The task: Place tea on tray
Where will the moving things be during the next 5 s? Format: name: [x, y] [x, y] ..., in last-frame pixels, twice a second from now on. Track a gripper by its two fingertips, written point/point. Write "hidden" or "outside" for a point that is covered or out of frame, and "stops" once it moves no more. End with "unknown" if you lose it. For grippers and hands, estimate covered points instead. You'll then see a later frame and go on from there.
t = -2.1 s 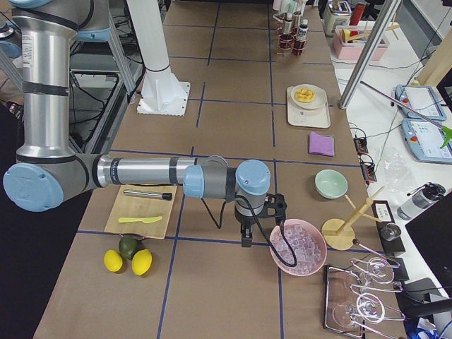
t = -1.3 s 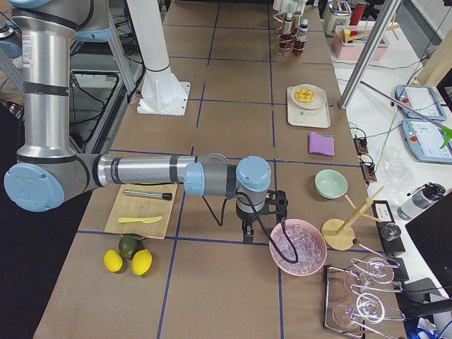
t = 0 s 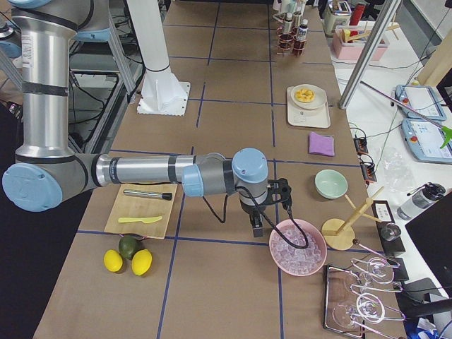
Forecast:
robot's left gripper: outside/[279, 3] [283, 4]/[283, 12] [286, 8]/[286, 15] [289, 9]/[289, 16] [289, 10]/[290, 18] [288, 12]/[289, 19] stops

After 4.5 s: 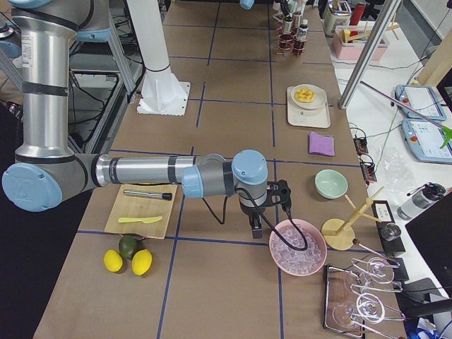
dark tea bottle with white cap: [286, 32] [286, 32] [286, 32] [286, 32] [286, 28] [284, 25] [280, 23] [277, 21] [273, 29] [267, 59] [263, 74]
robot's left gripper: [289, 16]/[289, 20] [289, 15]/[289, 20] [289, 16]/[289, 20] [289, 16]/[289, 19] [289, 13]/[289, 16] [288, 5]/[289, 7] outside outside [277, 10]/[277, 12] [267, 40]/[268, 43] [267, 60]/[268, 63]

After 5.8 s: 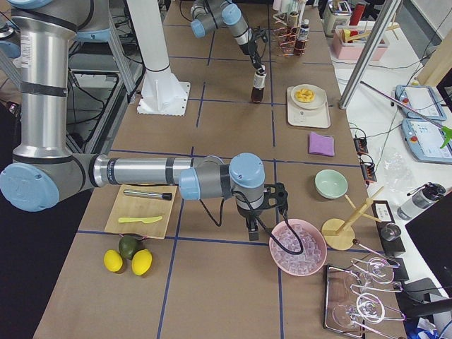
robot's left gripper: [261, 69]/[261, 73] [259, 70]/[259, 74] [259, 68]/[259, 74] [257, 59]/[257, 68] [257, 38]/[255, 48] [259, 12]/[256, 23] outside outside outside stops
robot's right gripper: [251, 210]/[254, 235] [251, 210]/[254, 235] [251, 210]/[254, 235] [251, 210]/[254, 235] [255, 193]/[259, 217] [260, 144]/[262, 165] [259, 100]/[260, 119] [253, 70]/[252, 85] [246, 57]/[245, 71] [254, 54]/[254, 65] [259, 61]/[259, 71]

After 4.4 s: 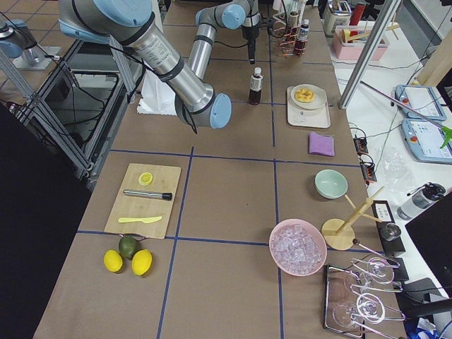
dark tea bottle with white cap: [256, 88] [256, 88] [256, 88] [256, 88] [256, 88] [256, 88] [256, 87] [263, 82] [275, 81] [298, 92] [312, 100]
robot's right gripper: [253, 53]/[252, 64] [258, 60]/[258, 70] [259, 65]/[260, 73] [259, 68]/[259, 75] [259, 68]/[259, 74] [258, 69]/[259, 75] [258, 70]/[258, 74] [259, 63]/[259, 67] [277, 60]/[278, 64] [307, 70]/[308, 74] [318, 83]/[319, 87]

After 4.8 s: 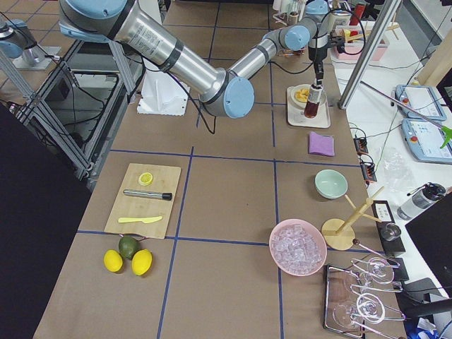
dark tea bottle with white cap: [314, 100] [310, 101] [307, 103] [304, 105] stops
robot's right gripper: [318, 80]/[319, 84] [315, 84]/[316, 88] [310, 85]/[311, 89] [309, 85]/[310, 89] [309, 85]/[310, 90] [308, 84]/[309, 90] [309, 72]/[312, 83] [310, 80]/[314, 93] [292, 110]/[300, 125] [262, 155]/[270, 173] [228, 202]/[232, 224]

